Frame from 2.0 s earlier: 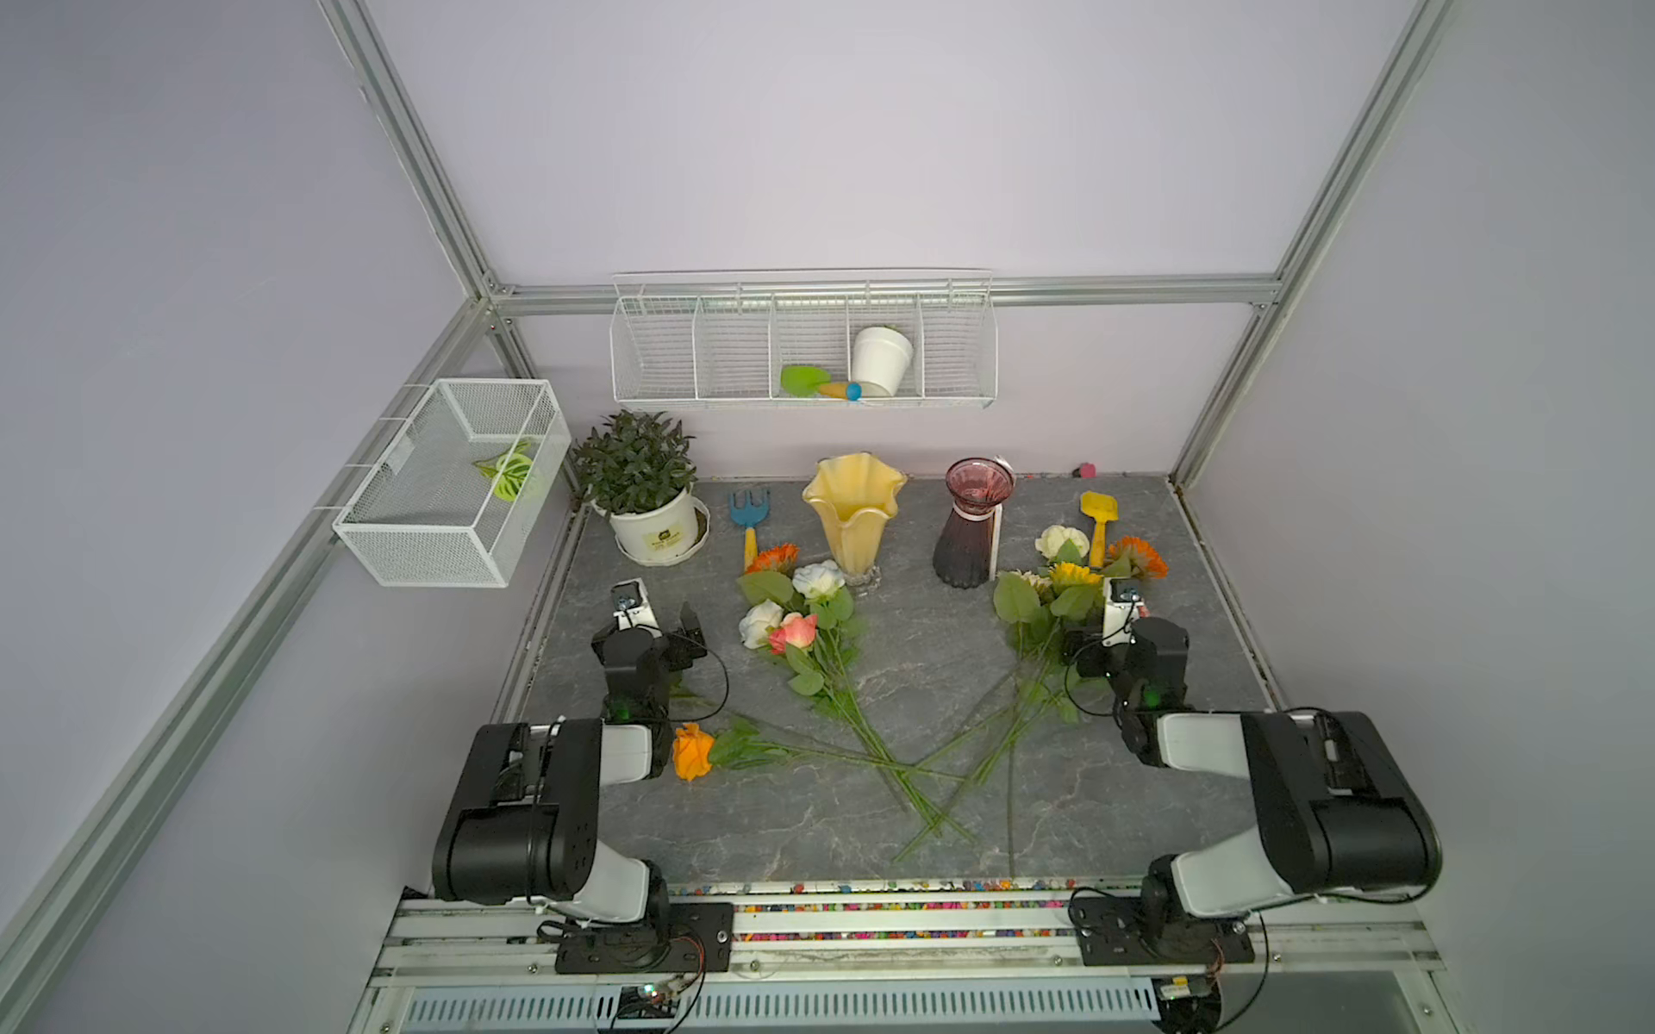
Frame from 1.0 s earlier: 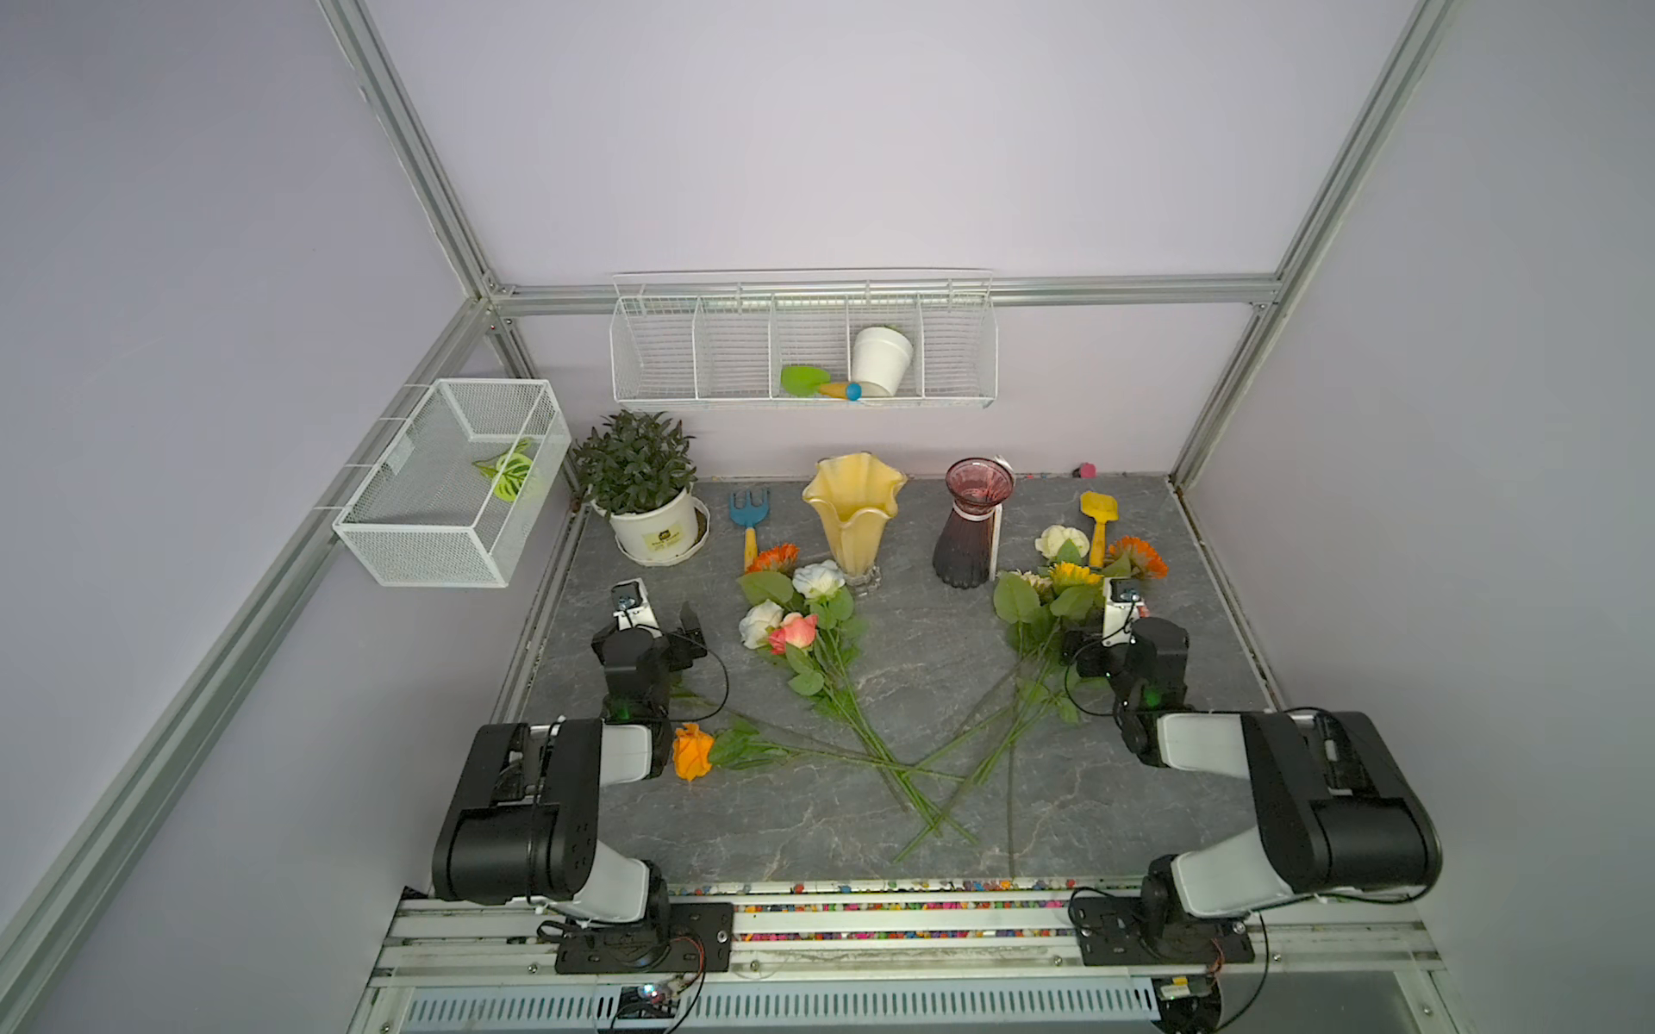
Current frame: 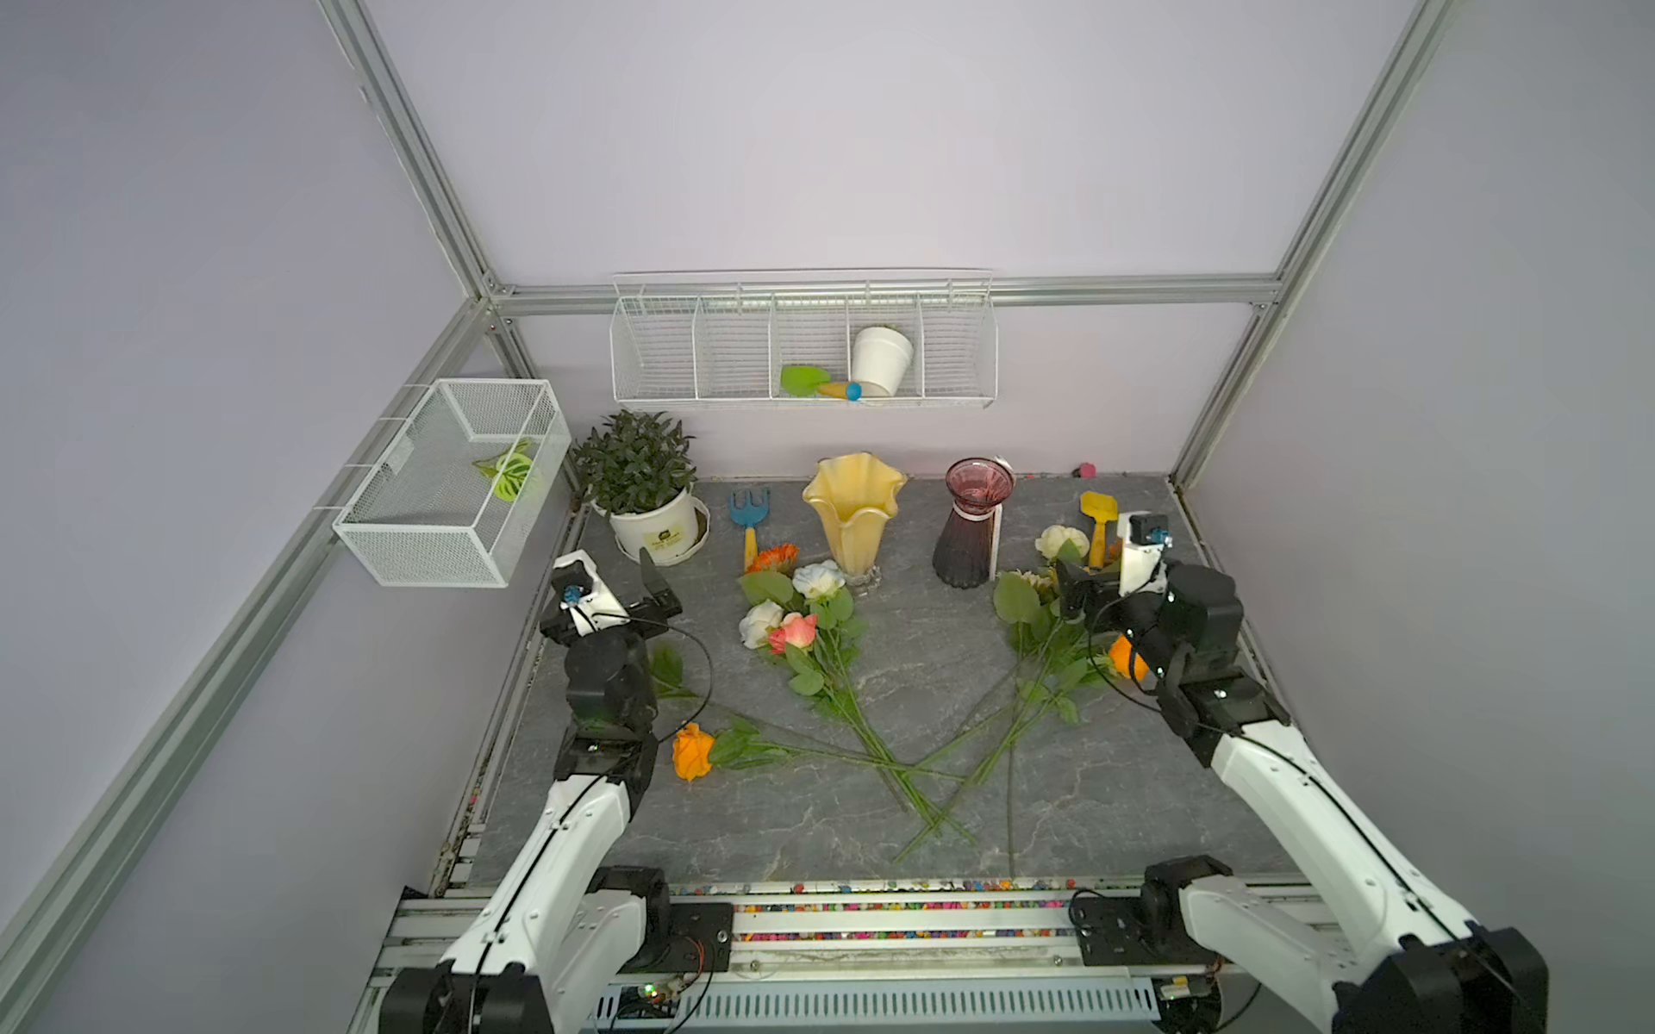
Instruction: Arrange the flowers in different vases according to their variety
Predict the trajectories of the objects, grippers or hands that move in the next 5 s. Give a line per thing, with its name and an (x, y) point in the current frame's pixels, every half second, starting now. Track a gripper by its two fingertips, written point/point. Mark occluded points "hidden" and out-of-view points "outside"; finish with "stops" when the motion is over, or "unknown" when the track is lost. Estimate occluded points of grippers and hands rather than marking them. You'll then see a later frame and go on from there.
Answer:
purple glass vase: (970, 525) (970, 525) (970, 525) (970, 525) (970, 525) (969, 526) (967, 527) (965, 531) (971, 553) stops
robot's left gripper: (569, 579)/(643, 552) (641, 547)/(709, 530) (700, 523)/(765, 508) (723, 548)/(783, 530) (720, 543)/(780, 526) (714, 554)/(776, 537) (714, 557)/(776, 541) (714, 557)/(776, 541) (715, 558)/(777, 542) (715, 559)/(777, 544) (734, 559)/(792, 543)
robot's right gripper: (1057, 561)/(1122, 554) (1001, 559)/(1063, 554) (1040, 528)/(1096, 541) (1008, 464)/(1050, 479) (994, 464)/(1025, 475) (991, 474)/(1011, 482) (994, 486)/(998, 488) (992, 489)/(997, 491) (998, 518)/(1003, 520) (988, 513)/(1013, 523) (996, 489)/(1032, 502)

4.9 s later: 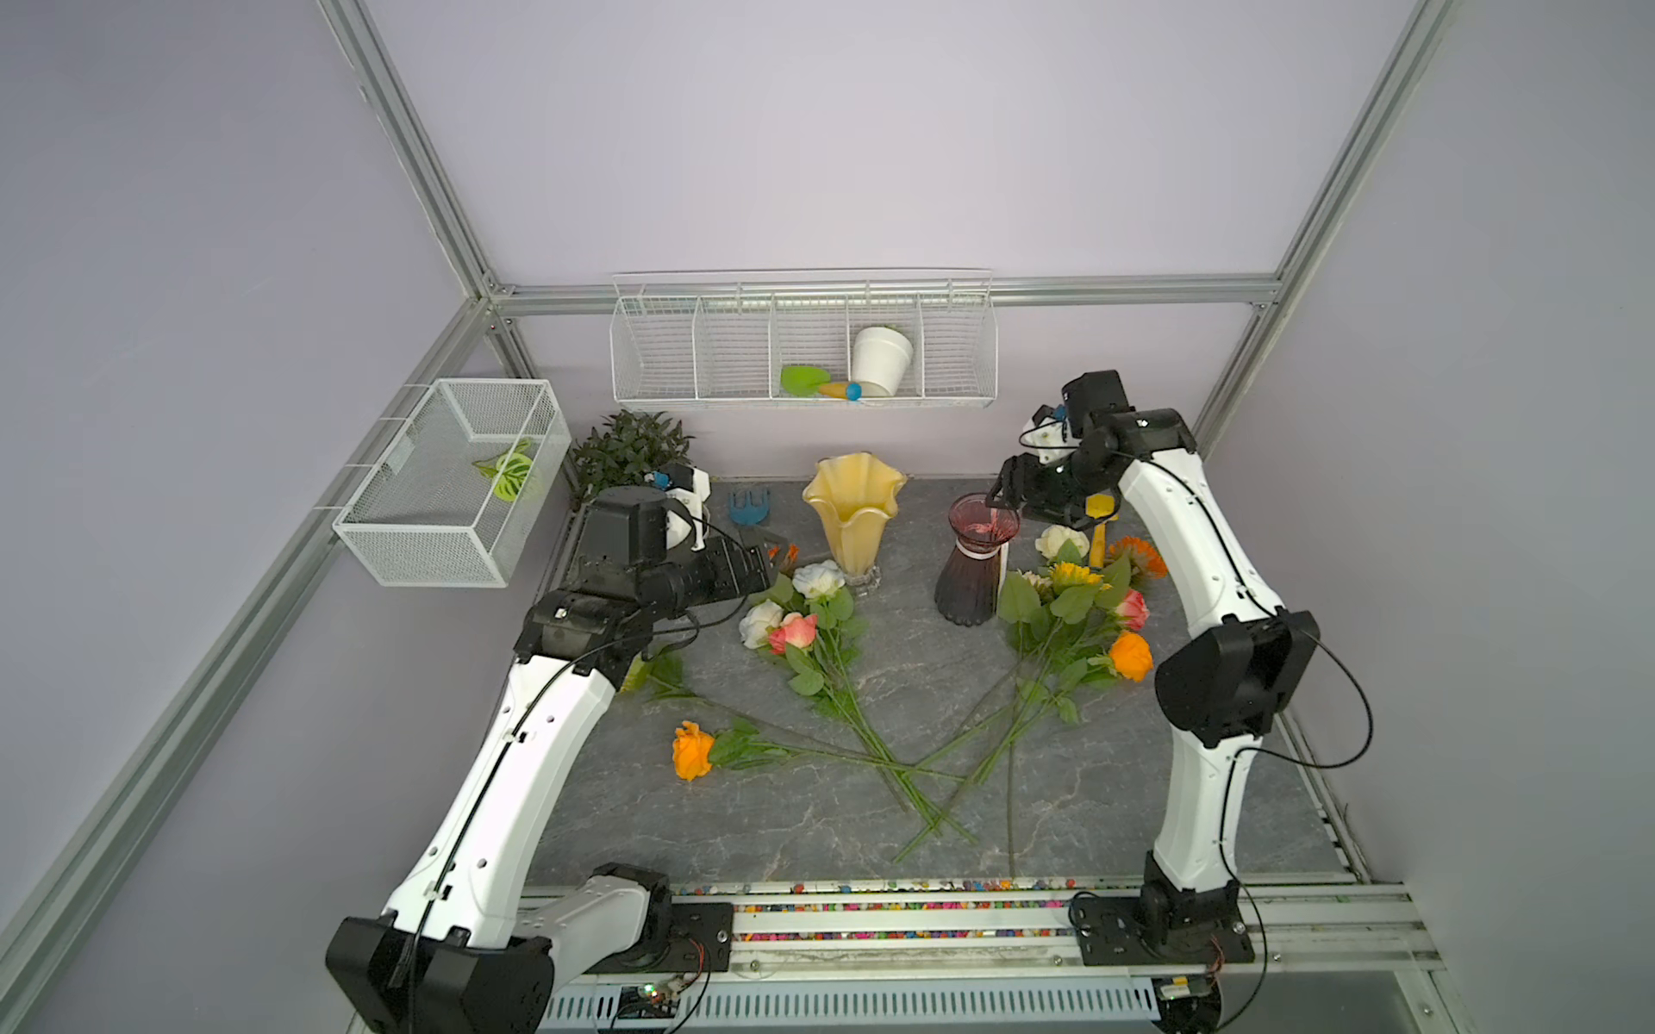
robot's left gripper: (725, 560)/(785, 544) (759, 505)/(807, 491) (782, 475)/(820, 467) (804, 486)/(835, 479) (813, 482)/(828, 479) (820, 482)/(830, 481) (825, 482)/(832, 481) (828, 488)/(834, 487) (827, 494)/(833, 493) (837, 505)/(844, 504) (835, 520)/(841, 519)
robot's right gripper: (990, 497)/(1024, 510) (997, 493)/(1037, 495) (979, 530)/(1016, 524) (973, 528)/(1008, 523) (897, 500)/(928, 499) (878, 490)/(907, 494) (883, 487)/(899, 491) (888, 490)/(897, 492) (887, 499)/(894, 500) (899, 511)/(906, 512) (897, 527)/(904, 527)

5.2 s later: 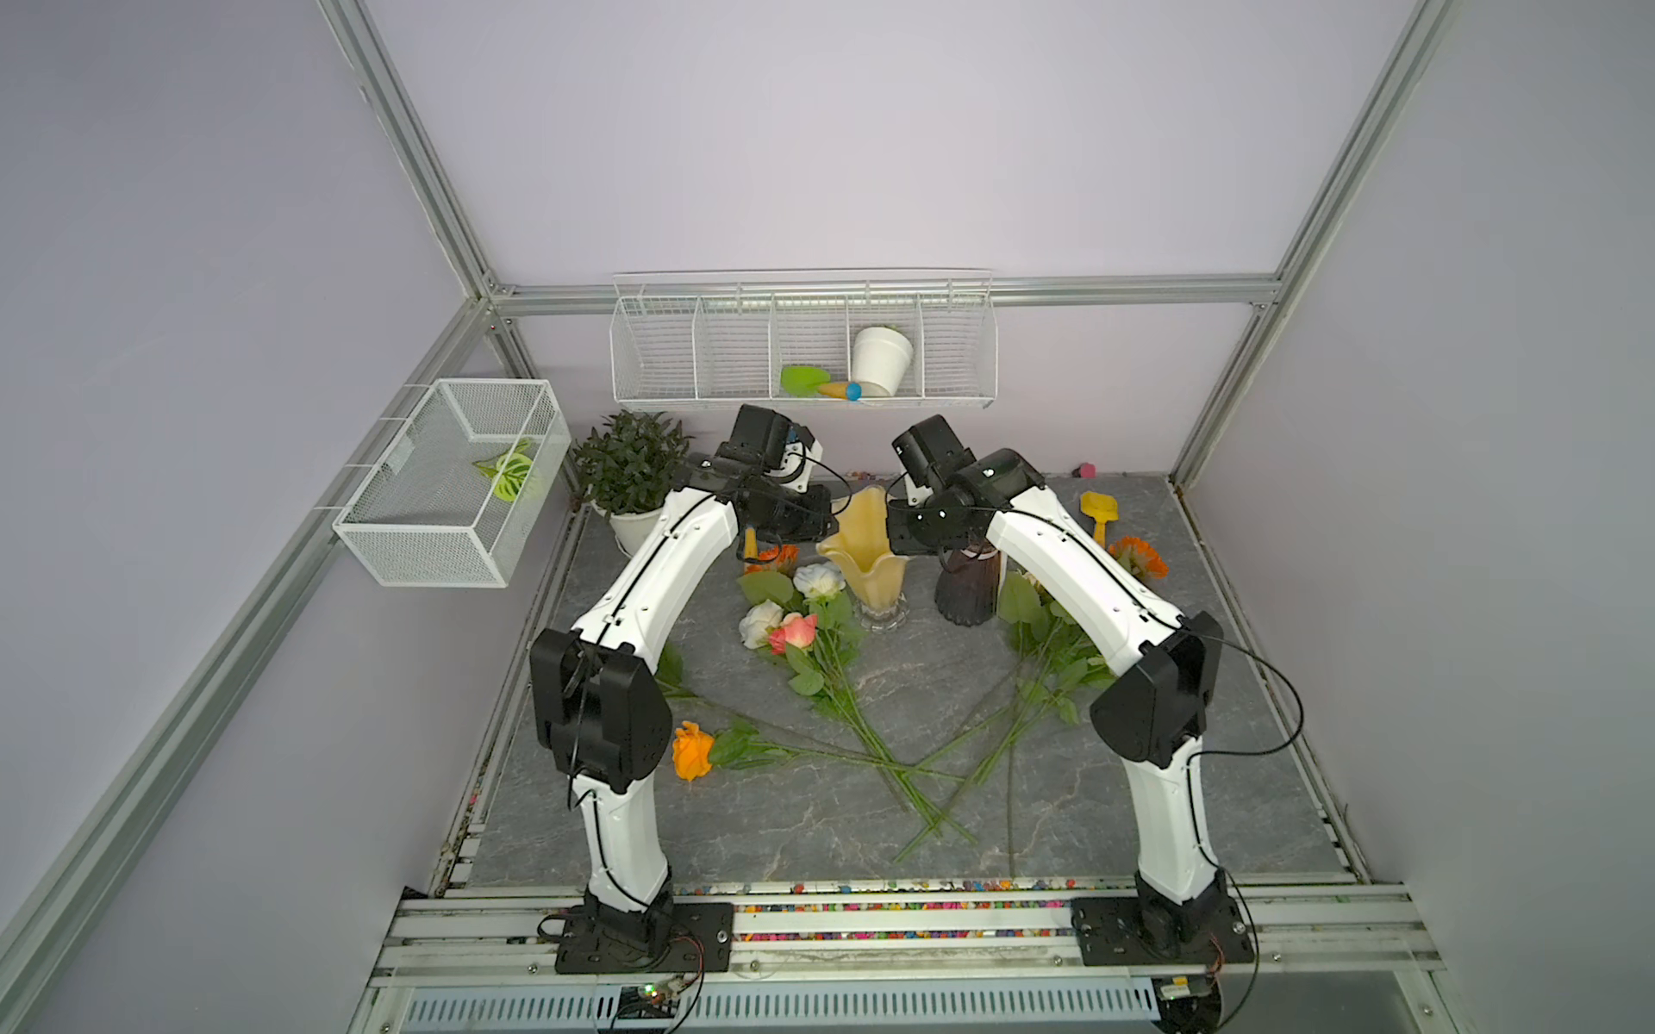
robot's left gripper: (835, 530)/(841, 530) (835, 539)/(841, 538) (827, 538)/(833, 537) (831, 536)/(837, 536) (845, 527)/(851, 527) (846, 543)/(873, 542) (844, 533)/(876, 533) (839, 514)/(878, 515) (831, 493)/(880, 496) (773, 498)/(842, 503) (760, 634)/(819, 620)
robot's right gripper: (897, 538)/(905, 538) (898, 549)/(905, 549) (889, 551)/(897, 551) (892, 551)/(900, 552) (886, 542)/(917, 544) (873, 545)/(911, 546) (863, 552)/(917, 549) (860, 546)/(924, 541) (861, 533)/(926, 528) (993, 545)/(1064, 543) (1046, 712)/(1092, 728)

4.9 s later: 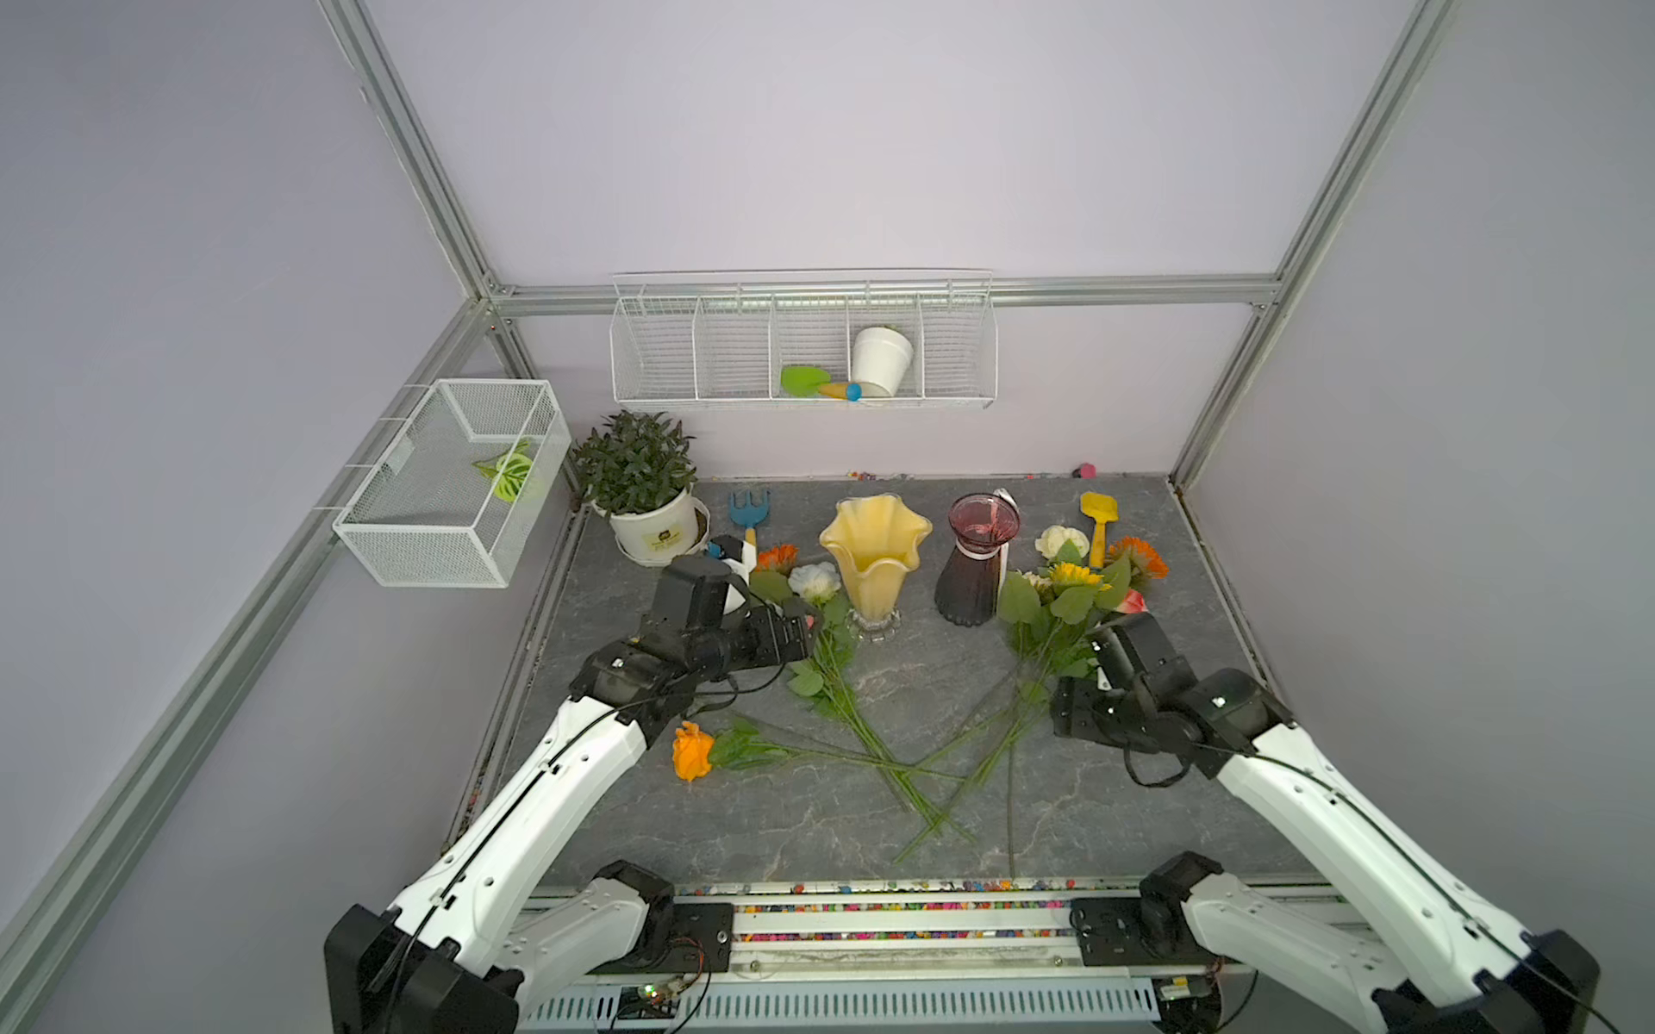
yellow sunflower: (1027, 649) (1027, 649) (1027, 649) (1027, 649) (1027, 635) (1143, 476) (1163, 295) (1069, 292) (1068, 295) (1036, 440) (1055, 452)
robot's left gripper: (760, 628)/(820, 617) (770, 655)/(820, 634) (775, 658)/(825, 636) (774, 657)/(825, 636) (775, 659)/(825, 639) (789, 648)/(840, 633) (792, 644)/(841, 636) (792, 632)/(842, 627) (796, 631)/(845, 626) (796, 631)/(845, 626) (789, 644)/(840, 637)
robot's right gripper: (1051, 707)/(1101, 720) (1025, 687)/(1066, 706) (1026, 664)/(1054, 678) (1020, 661)/(1042, 671) (1033, 660)/(1035, 661) (1109, 522)/(1111, 523) (1105, 325)/(1108, 326) (1046, 318)/(1049, 318) (1047, 326)/(1050, 326) (1008, 447)/(1037, 451) (1008, 460)/(1053, 464)

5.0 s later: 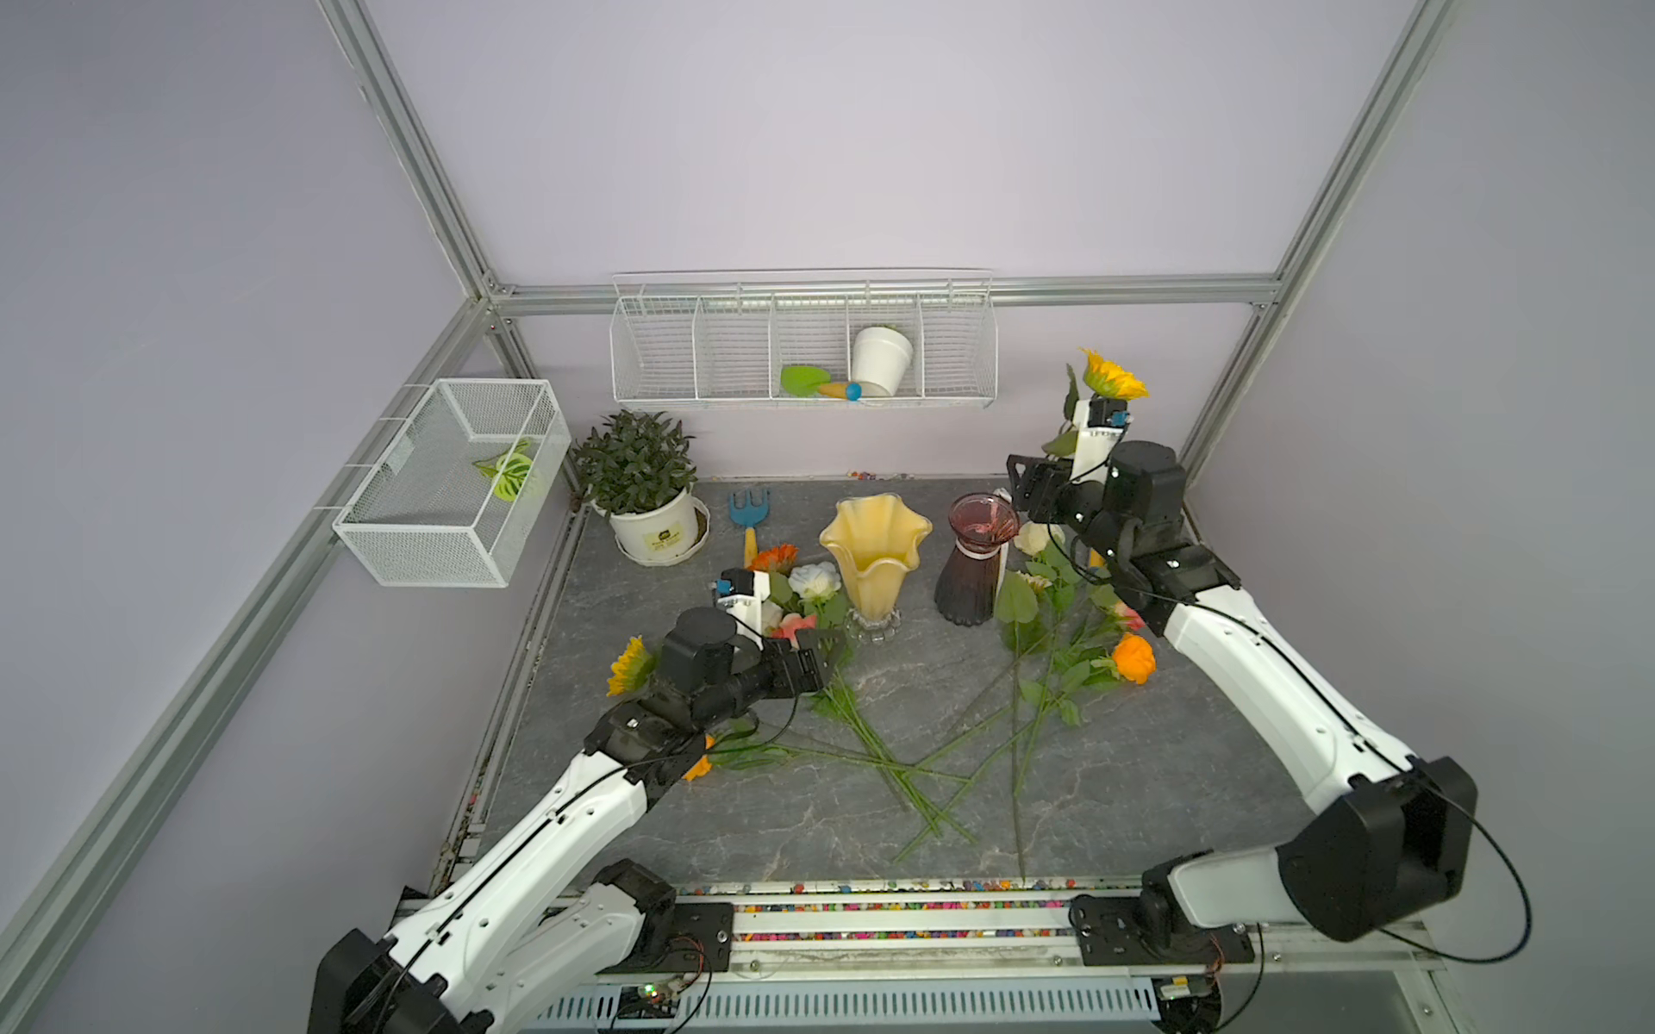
yellow-orange rose: (781, 752) (781, 752) (781, 752) (781, 752) (781, 752) (781, 752) (774, 741) (774, 632) (781, 458) (815, 360) (838, 412)
robot's left gripper: (789, 643)/(841, 636) (790, 701)/(827, 670) (806, 747)/(816, 724) (818, 775)/(826, 755) (828, 764)/(833, 749) (831, 763)/(835, 753) (829, 763)/(830, 761) (803, 704)/(804, 702) (822, 536)/(824, 535) (852, 372)/(856, 372) (870, 436)/(872, 437)
robot's right gripper: (1010, 457)/(1055, 462) (960, 555)/(991, 547) (949, 603)/(965, 597) (940, 612)/(954, 606) (938, 618)/(949, 613) (939, 624)/(948, 620) (940, 623)/(947, 620) (956, 616)/(957, 615) (1009, 652)/(1009, 651) (1004, 637)/(1005, 636) (1001, 635)/(1002, 634)

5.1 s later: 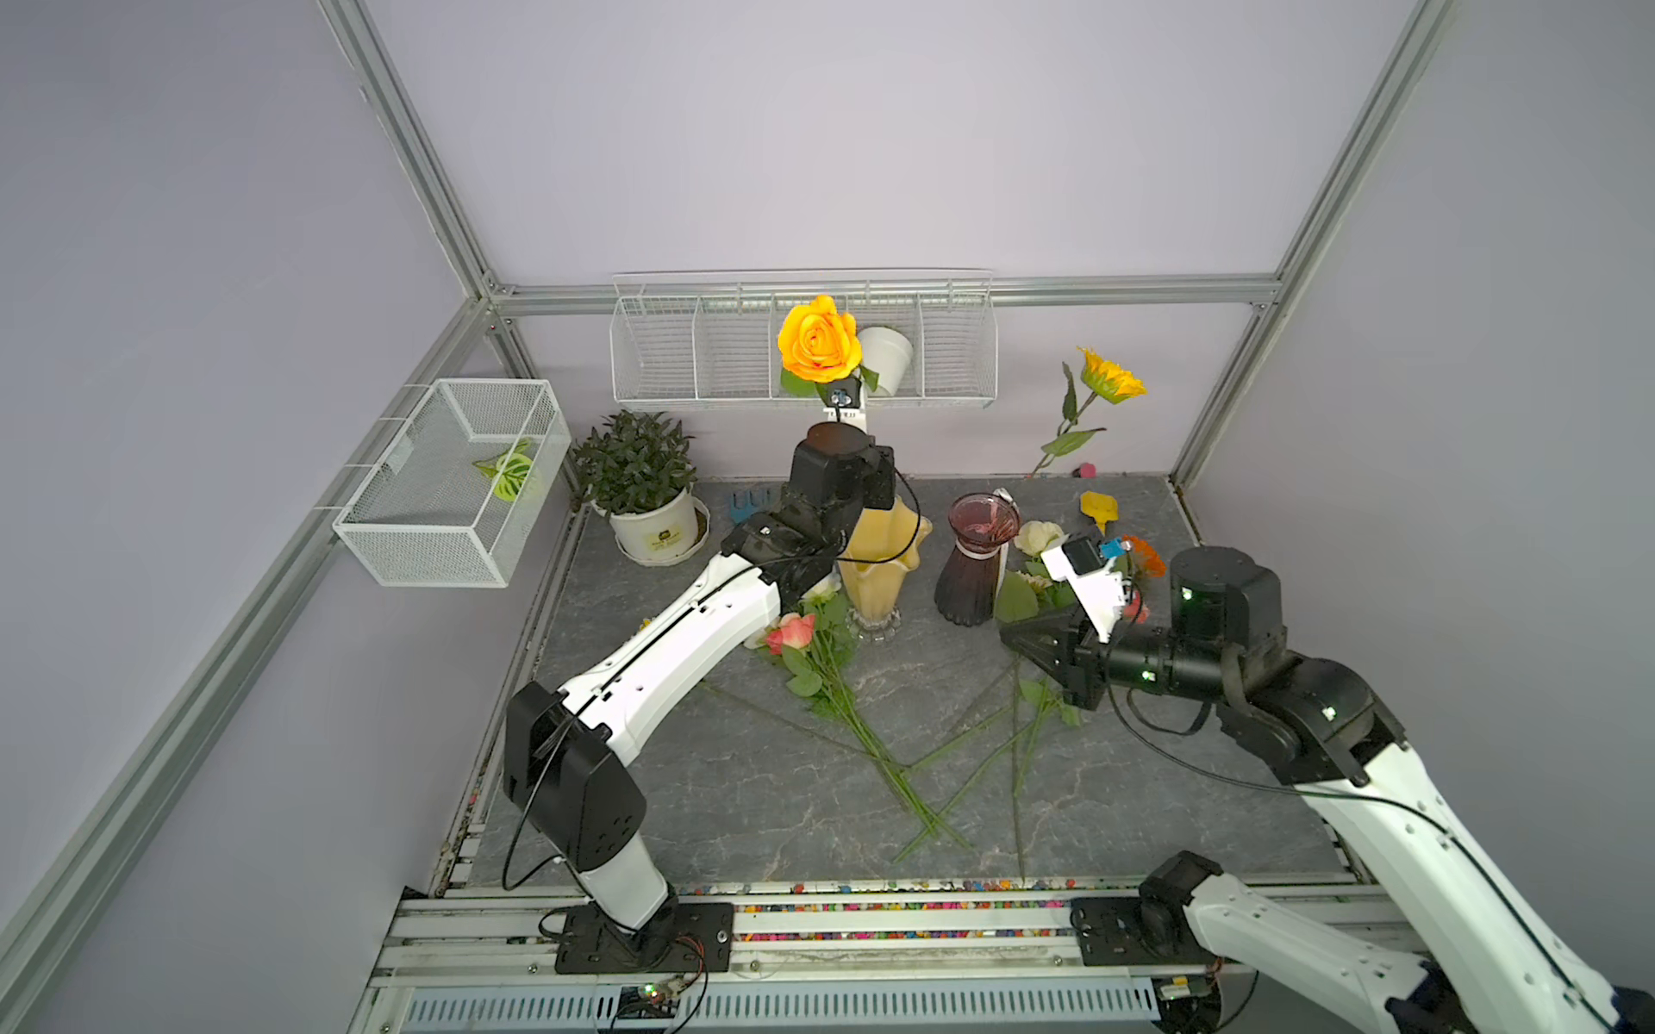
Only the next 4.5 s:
yellow-orange rose: (840, 421) (827, 427) (810, 422) (830, 458) (843, 470) stops
dark orange gerbera: (1071, 644) (1071, 644) (1071, 644) (1071, 644) (1071, 644) (1071, 644) (1071, 644) (1071, 644) (1063, 632) (1051, 614)
robot's left gripper: (870, 442)/(872, 443) (858, 451)/(861, 451) (837, 420)/(840, 420) (856, 488)/(859, 488) (848, 502)/(875, 503) (820, 517)/(876, 518) (804, 561)/(862, 566) (809, 597)/(864, 604) stops
robot's right gripper: (1001, 635)/(1002, 634) (1002, 636)/(1003, 635) (1000, 636)/(1001, 635) (996, 636)/(997, 635) (998, 634)/(999, 634) (1015, 638)/(1031, 635) (1039, 660)/(1060, 671) (1027, 641)/(1044, 653) (1038, 623)/(1051, 634) (1041, 621)/(1042, 621)

